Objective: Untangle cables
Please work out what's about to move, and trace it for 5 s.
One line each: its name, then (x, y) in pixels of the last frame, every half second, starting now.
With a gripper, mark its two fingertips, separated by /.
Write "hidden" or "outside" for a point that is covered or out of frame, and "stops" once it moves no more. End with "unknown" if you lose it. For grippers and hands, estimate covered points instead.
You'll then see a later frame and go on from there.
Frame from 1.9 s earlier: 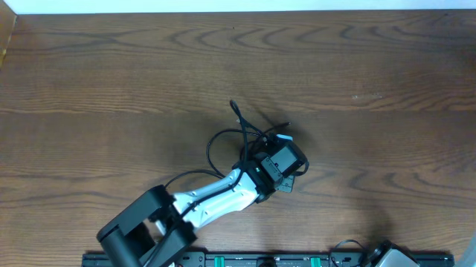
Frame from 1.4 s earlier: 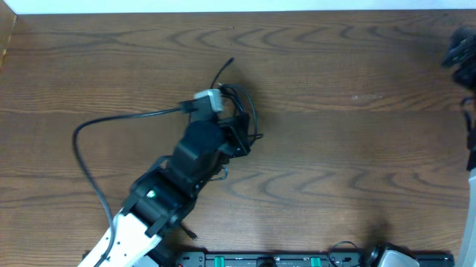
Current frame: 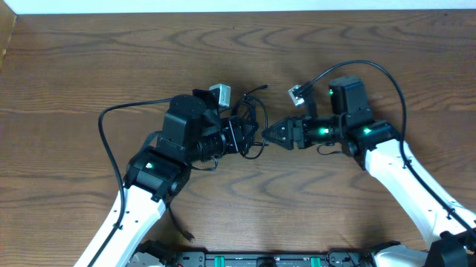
tangled black cables: (239, 137) (249, 137) (301, 133) (311, 135) (315, 138) (318, 142) (316, 145) (314, 148) (302, 151) (276, 153) (259, 156)
left gripper: (257, 126)/(257, 130) (268, 131)/(269, 134) (222, 108)/(222, 111) (212, 116)/(212, 119) (215, 117)/(215, 119) (218, 117)/(218, 120) (218, 118)/(218, 121) (219, 118)/(219, 121) (218, 120)/(218, 123) (215, 123)/(215, 126) (215, 125)/(215, 128)
right gripper: (263, 133)/(263, 136) (277, 135)/(277, 139) (350, 136)/(350, 142) (327, 126)/(327, 132) (336, 128)/(336, 134) (342, 131)/(341, 136) (336, 138)/(335, 144) (329, 146)/(330, 151) (317, 149)/(318, 154) (296, 144)/(297, 149) (276, 145)/(276, 148)

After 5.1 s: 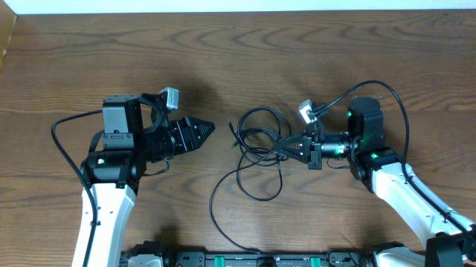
tangled black cables: (257, 156) (260, 159) (262, 160) (262, 157) (274, 143) (281, 148) (276, 151) (275, 147) (277, 144) (276, 143) (271, 144)
left gripper: (215, 125)/(215, 128) (235, 136)/(235, 140) (245, 143)/(245, 149) (233, 144)/(233, 149) (229, 141)/(229, 146) (240, 130)/(240, 134) (258, 132)/(258, 136) (275, 146)/(275, 150) (283, 155)/(282, 160) (277, 154)/(274, 158) (238, 154)/(238, 158)
right gripper: (274, 145)/(274, 148) (274, 149)/(274, 152) (274, 152)/(274, 155) (276, 147)/(276, 150) (297, 128)/(297, 132) (299, 122)/(299, 125) (289, 118)/(289, 121) (291, 111)/(290, 115) (295, 106)/(294, 110) (295, 107)/(294, 111) (304, 120)/(303, 124)

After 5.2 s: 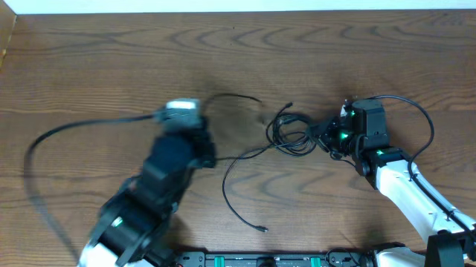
tangled black cables: (268, 145) (269, 150) (267, 154) (263, 157) (261, 157) (261, 155) (256, 154) (249, 153) (247, 156) (246, 157) (253, 154)
left gripper: (206, 154)/(207, 159) (227, 144)/(228, 149) (244, 136)/(245, 142) (255, 133)/(255, 139) (259, 129)/(260, 135) (263, 127)/(264, 132) (256, 123)/(258, 128) (240, 118)/(242, 123) (237, 125)/(238, 131) (235, 127)/(236, 133) (242, 128)/(243, 133)
right gripper: (311, 130)/(311, 134) (306, 124)/(305, 128) (299, 124)/(298, 127) (288, 131)/(288, 134) (284, 131)/(284, 134) (284, 127)/(284, 129) (288, 122)/(288, 125) (289, 117)/(288, 123) (274, 120)/(270, 130) (265, 131)/(263, 138) (276, 122)/(275, 126)

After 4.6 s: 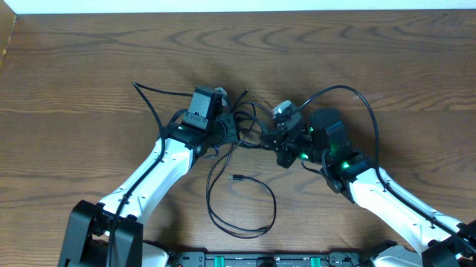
tangled black cables: (246, 157) (255, 153) (250, 157) (253, 155) (257, 154) (260, 155) (258, 154) (257, 153) (260, 155) (266, 158) (273, 160)
left gripper: (235, 128)/(236, 133) (244, 128)/(245, 133) (238, 130)/(238, 135) (241, 129)/(241, 133) (247, 130)/(248, 134) (252, 132)/(252, 136) (250, 131)/(250, 135) (249, 129)/(249, 134) (254, 132)/(254, 136) (263, 135)/(263, 139) (271, 136)/(271, 140)
right gripper: (263, 133)/(262, 139) (280, 119)/(279, 122) (303, 128)/(302, 132) (301, 138)/(300, 141) (292, 137)/(291, 140) (287, 136)/(286, 139) (289, 136)/(288, 139) (290, 135)/(290, 138) (289, 136)/(289, 139) (295, 135)/(295, 139) (306, 144)/(306, 149)

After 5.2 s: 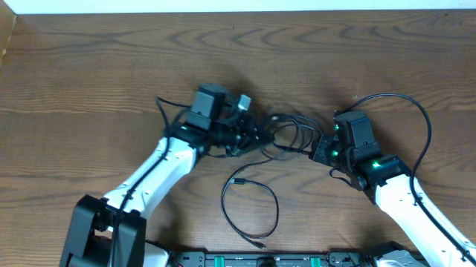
tangled black cables: (275, 161) (286, 150) (331, 144) (305, 142) (289, 143) (292, 147) (291, 151) (289, 156) (266, 144) (260, 130) (255, 135)
left gripper: (273, 136)/(273, 140) (233, 114)/(233, 117) (202, 105)/(202, 108) (235, 122)/(235, 125) (262, 135)/(262, 139) (280, 141)/(280, 145) (288, 140)/(288, 145) (293, 136)/(292, 142) (255, 127)/(254, 133) (222, 123)/(223, 129) (216, 120)/(217, 125)
right gripper: (310, 151)/(310, 155) (329, 156)/(329, 160) (353, 153)/(353, 157) (319, 138)/(319, 141) (297, 132)/(297, 135) (293, 140)/(293, 144) (291, 146)/(291, 149) (289, 150)/(289, 154) (302, 133)/(302, 137) (347, 105)/(347, 110) (333, 104)/(329, 117)

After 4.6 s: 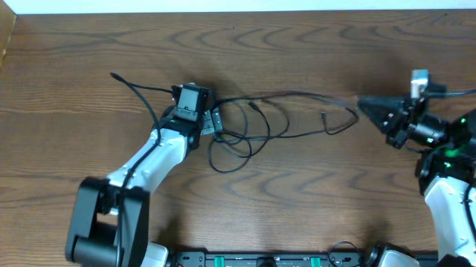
tangled black cables: (260, 128) (254, 136) (247, 145) (247, 147) (248, 149) (250, 146) (267, 127) (273, 115) (278, 103) (295, 99) (316, 97)
left gripper: (216, 123)/(217, 128) (216, 119)/(216, 124) (216, 114)/(216, 120) (218, 114)/(218, 119) (222, 116)/(222, 121) (223, 123)/(223, 128) (226, 131)/(226, 136) (223, 126)/(224, 132) (221, 122)/(222, 127) (238, 129)/(239, 133) (260, 139)/(260, 142)
right gripper: (358, 99)/(358, 104) (326, 105)/(321, 120) (295, 111)/(285, 136) (273, 117)/(266, 150) (260, 121)/(256, 152) (263, 117)/(262, 121) (301, 65)/(300, 70) outside outside outside (394, 7)/(398, 9)

